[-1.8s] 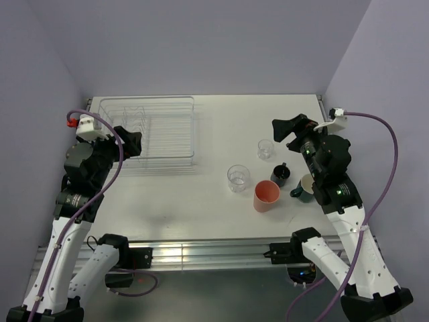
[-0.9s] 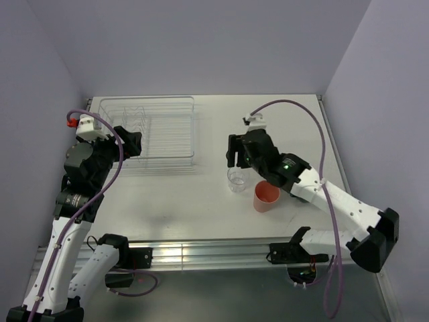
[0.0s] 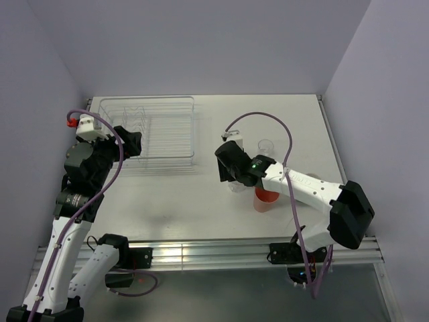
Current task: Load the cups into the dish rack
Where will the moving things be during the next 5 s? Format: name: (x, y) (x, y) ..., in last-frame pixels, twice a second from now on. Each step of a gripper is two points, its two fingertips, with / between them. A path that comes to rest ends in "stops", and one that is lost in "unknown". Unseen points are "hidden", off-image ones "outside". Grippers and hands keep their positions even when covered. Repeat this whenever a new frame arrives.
large clear glass: (238, 178) (238, 178) hidden (222, 135) (203, 123) (193, 117) (191, 117) (187, 105) (165, 97) (157, 109) (155, 120)
robot's left gripper: (114, 137)/(139, 132) (114, 137)/(139, 132) (116, 137)/(141, 132) (146, 115)/(164, 116) (178, 114)/(182, 120) (186, 118)/(190, 125) (187, 117)/(190, 123) (183, 111)/(189, 115) (154, 93)/(171, 88) (147, 116)/(165, 114) (144, 124)/(161, 122)
robot's right gripper: (223, 173)/(234, 171) (226, 180)/(235, 178) (232, 178)/(232, 178) (216, 127)/(216, 127) (200, 115)/(200, 115) (190, 112)/(190, 112) (191, 111)/(191, 111) (215, 95)/(224, 99) (248, 100)/(263, 106) (248, 114)/(264, 119) (247, 117)/(263, 122)

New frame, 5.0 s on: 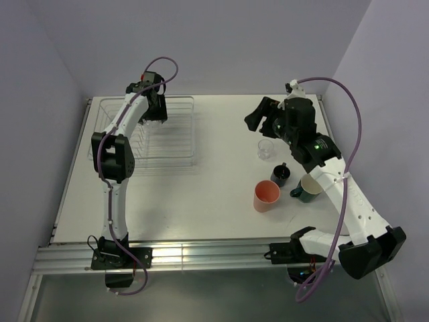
large clear glass: (155, 121) (155, 122) (156, 124) (156, 125) (156, 131) (160, 136) (164, 139) hidden hidden hidden (162, 129)
robot's left gripper: (144, 124)/(161, 123) (144, 125)/(161, 123) (147, 125)/(163, 123) (147, 125)/(164, 123) (146, 124)/(166, 122) (144, 118)/(165, 115) (151, 136)/(174, 134) (148, 146)/(170, 141) (150, 147)/(171, 142) (154, 144)/(170, 141) (153, 137)/(170, 134)
robot's right gripper: (247, 118)/(263, 123) (244, 122)/(261, 126) (244, 122)/(260, 127) (243, 124)/(259, 128) (243, 124)/(259, 129) (242, 125)/(258, 129) (241, 126)/(258, 129) (241, 131)/(257, 135) (240, 134)/(257, 137) stops

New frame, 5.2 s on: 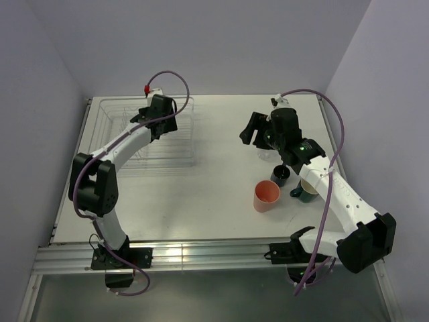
large clear glass: (162, 129) (165, 115) (180, 129) (186, 131) (188, 132) (189, 133) (191, 134) (190, 132) (190, 129) stops
robot's left gripper: (152, 129)/(169, 125) (153, 117)/(171, 115) (170, 135)/(186, 133) (173, 138)/(187, 138) (176, 139)/(189, 140) (177, 139)/(189, 140) (179, 140)/(190, 142) (176, 136)/(186, 139) (175, 129)/(186, 132) (176, 125)/(187, 128) (177, 125)/(187, 127)
robot's right gripper: (241, 135)/(258, 138) (239, 135)/(255, 138) (220, 119)/(236, 118) (204, 113)/(216, 110) (197, 115)/(203, 110) (191, 124)/(195, 119) (189, 128)/(190, 128) (189, 126)/(189, 126) (192, 120)/(192, 120) (197, 119)/(197, 119) (199, 119)/(199, 119)

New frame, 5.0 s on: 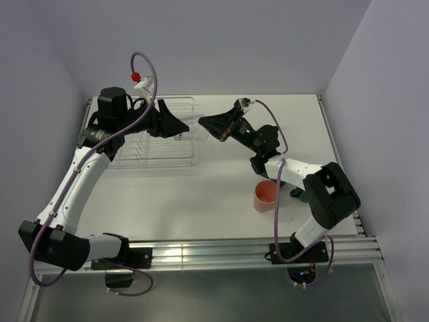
large clear glass: (192, 129) (181, 116) (155, 109) (152, 117) (152, 122) (154, 126) (154, 126) (154, 126) (154, 126) (154, 126) hidden
robot's left gripper: (177, 124)/(187, 126) (164, 114)/(178, 114) (145, 111)/(162, 107) (143, 117)/(160, 114) (141, 122)/(158, 121) (142, 123)/(158, 122) (143, 121)/(159, 120) (142, 123)/(163, 121) (138, 114)/(160, 112) (128, 100)/(153, 93) (139, 121)/(165, 117)
robot's right gripper: (200, 118)/(199, 119) (212, 113)/(212, 119) (236, 113)/(244, 119) (242, 125)/(254, 129) (244, 126)/(256, 131) (244, 126)/(256, 131) (245, 127)/(256, 131) (244, 127)/(257, 131) (245, 128)/(258, 133) (245, 150)/(259, 152) (250, 181)/(263, 183)

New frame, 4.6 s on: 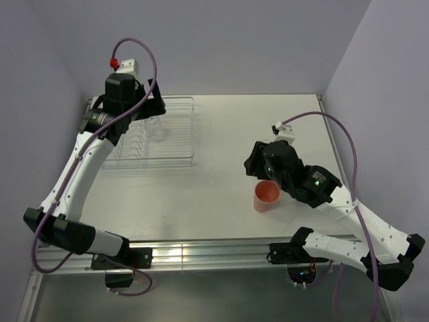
salmon pink cup: (266, 196) (266, 196) (266, 196) (254, 184) (224, 152) (196, 119) (196, 110) (196, 110) (195, 110) (183, 100) (173, 100)
robot's left gripper: (136, 108)/(162, 103) (140, 124)/(165, 120) (145, 129)/(169, 126) (147, 132)/(171, 130) (158, 120)/(170, 117) (172, 112)/(176, 110) (182, 117)/(186, 117) (184, 117)/(187, 117) (184, 117)/(187, 117) (167, 92)/(178, 90) (158, 100)/(174, 96)
robot's right gripper: (246, 163)/(259, 164) (251, 185)/(264, 187) (250, 191)/(262, 193) (252, 190)/(252, 190) (230, 134)/(230, 134) (200, 109)/(200, 109) (205, 101)/(205, 101) (204, 100)/(204, 100) (204, 102)/(204, 102) (229, 99)/(233, 104) (248, 105)/(255, 109)

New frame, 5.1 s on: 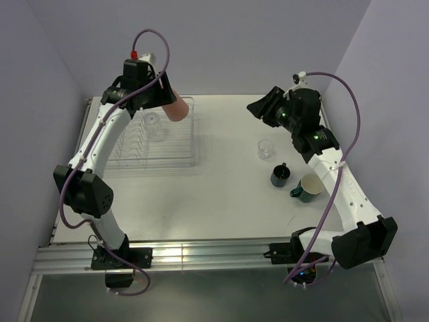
salmon pink cup: (173, 104) (173, 111) (175, 116) (177, 118) stops
small clear glass: (265, 150) (265, 150) (265, 150) (265, 150) (265, 150) (265, 150) (265, 150) (265, 150) (265, 150) (266, 150) (248, 129)
robot's left gripper: (159, 102)/(175, 98) (163, 110)/(179, 108) (165, 111)/(181, 109) (167, 115)/(183, 113) (166, 117)/(185, 114) (165, 116)/(186, 114) (156, 99)/(180, 95) (151, 106)/(177, 101) (149, 113)/(174, 108) (150, 117)/(175, 112) (158, 118)/(175, 112)
robot's right gripper: (249, 106)/(256, 110) (250, 114)/(258, 118) (251, 121)/(258, 124) (251, 123)/(258, 127) (252, 123)/(259, 126) (254, 125)/(263, 128) (266, 134)/(277, 138) (261, 142)/(269, 143) (257, 143)/(265, 144) (260, 149)/(260, 149) (250, 131)/(250, 131)

